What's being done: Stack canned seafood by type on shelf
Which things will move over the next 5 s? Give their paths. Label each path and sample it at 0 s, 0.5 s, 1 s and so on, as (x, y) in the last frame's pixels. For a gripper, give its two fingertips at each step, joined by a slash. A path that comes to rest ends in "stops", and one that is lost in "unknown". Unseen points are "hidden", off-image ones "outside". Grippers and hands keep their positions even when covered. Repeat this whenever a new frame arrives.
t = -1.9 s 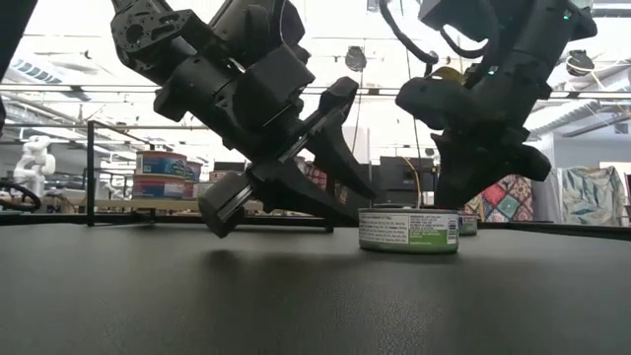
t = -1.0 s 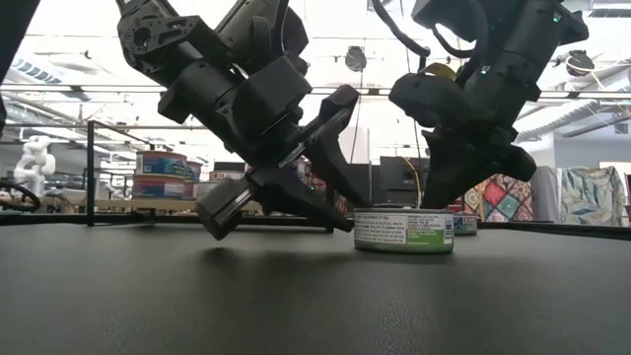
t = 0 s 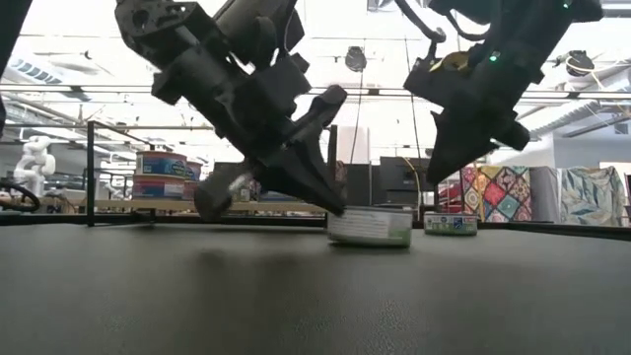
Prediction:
green tuna can: (370, 227) (301, 177) (243, 154) (222, 162) (219, 174) stops
green tuna can: (451, 224) (451, 224) (451, 224) (451, 224) (451, 224) (451, 224) (451, 224) (451, 224) (451, 224) (441, 224) (417, 225)
left gripper: (340, 213)/(345, 207) (283, 163)/(287, 158) (234, 142)/(238, 138) (217, 151)/(220, 147) (216, 166)/(220, 162) (215, 167)/(220, 162) (237, 136)/(242, 131) (256, 129)/(265, 124) (269, 124)/(280, 119) (275, 117)/(285, 110) (284, 100)/(293, 93)
right gripper: (432, 184)/(427, 180) (429, 177)/(424, 173) (427, 174)/(422, 170) (426, 174)/(421, 170) (426, 174)/(421, 170) (426, 174)/(421, 170) (431, 177)/(426, 174) (449, 186)/(445, 183) (463, 199)/(459, 198) (463, 211)/(459, 210) (455, 207)/(451, 206)

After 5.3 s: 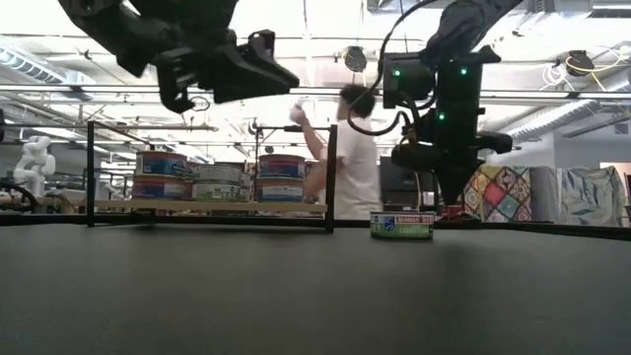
green tuna can: (402, 225) (402, 225) (402, 225) (402, 225) (385, 225) (362, 225) (349, 225) (345, 220) (320, 194) (287, 155) (260, 129)
left gripper: (290, 91)/(299, 83) (311, 144)/(321, 133) (315, 148)/(324, 136) (324, 141)/(331, 131) (324, 166)/(332, 155) (321, 200)/(331, 188) (321, 219)/(330, 208) (321, 214)/(325, 207) (300, 189)/(304, 183) (273, 148)/(277, 143) (252, 123)/(256, 119)
right gripper: (451, 205)/(447, 204) (415, 205)/(410, 203) (418, 203)/(413, 201) (437, 206)/(432, 204) (423, 211)/(418, 208) (400, 216)/(395, 213) (385, 219)/(381, 215) (386, 215)/(382, 211) (394, 202)/(389, 198) (408, 206)/(403, 202) (400, 198)/(396, 194)

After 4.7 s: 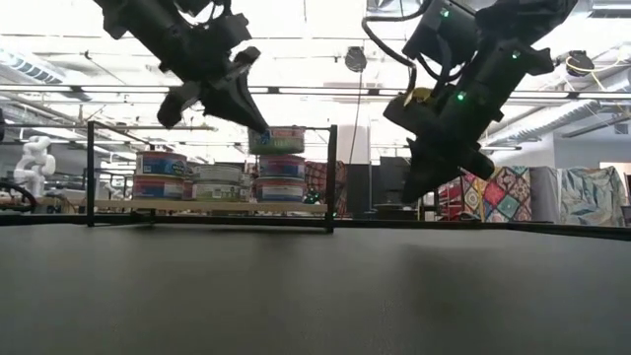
green tuna can: (276, 141) (249, 121) (234, 144) (232, 165) stops
left gripper: (264, 133)/(268, 128) (245, 116)/(247, 112) (233, 137)/(236, 134) (233, 159)/(236, 156) (230, 160)/(234, 157) (228, 148)/(232, 144) (236, 117)/(239, 113) (246, 92)/(249, 87) (255, 75)/(257, 69) (263, 57)/(265, 50) (259, 45)/(261, 38)
right gripper: (406, 204)/(401, 200) (396, 193)/(392, 189) (392, 190)/(387, 186) (392, 190)/(387, 186) (392, 190)/(387, 186) (392, 190)/(387, 186) (392, 198)/(387, 194) (414, 183)/(408, 177) (451, 149)/(445, 142) (488, 114)/(481, 107) outside

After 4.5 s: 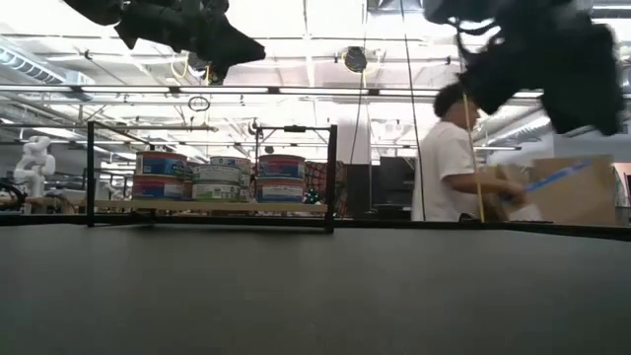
left gripper: (263, 57)/(265, 50) (259, 45)/(261, 38) (254, 33)/(257, 27) (249, 21)/(253, 15) (250, 24)/(254, 18) (250, 27)/(254, 21) (250, 26)/(254, 20) (249, 19)/(253, 13) (256, 32)/(260, 25) (264, 48)/(268, 42) (267, 49)/(271, 42)
right gripper: (488, 114)/(481, 107) outside outside outside outside (564, 148)/(558, 143) (557, 132)/(551, 127) outside (577, 162)/(570, 157) (557, 142)/(550, 137) (539, 152)/(532, 147)

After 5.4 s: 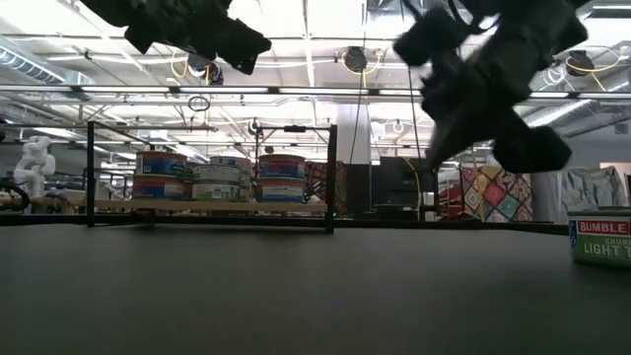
green tuna can: (617, 238) (617, 238) (617, 238) (470, 233) (353, 230) stops
left gripper: (268, 48)/(272, 42) (271, 51)/(275, 44) (270, 53)/(274, 47) (268, 53)/(271, 47) (266, 53)/(269, 46) (260, 42)/(264, 35) (280, 51)/(284, 44) (310, 105)/(321, 94) (334, 177)/(356, 160) (327, 199)/(347, 179) (318, 221)/(338, 197)
right gripper: (429, 172)/(424, 167) (595, 159)/(588, 155) (599, 177)/(593, 173) (505, 175)/(499, 170) (417, 166)/(412, 161) (347, 72)/(343, 67) outside outside outside outside outside

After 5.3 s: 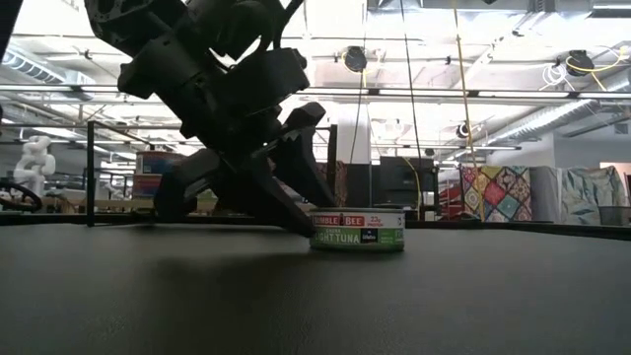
green tuna can: (357, 230) (345, 225) (316, 163) (284, 87) (221, 118) (216, 148) (216, 151) (217, 154) stops
left gripper: (313, 235)/(334, 207) (319, 219)/(328, 208) (299, 149)/(305, 142) (273, 65)/(279, 59) (219, 104)/(223, 100) (216, 137)/(220, 133) (218, 138)/(222, 134) (219, 139)/(224, 135) (226, 131)/(230, 128) (253, 70)/(257, 66) (272, 18)/(276, 12)

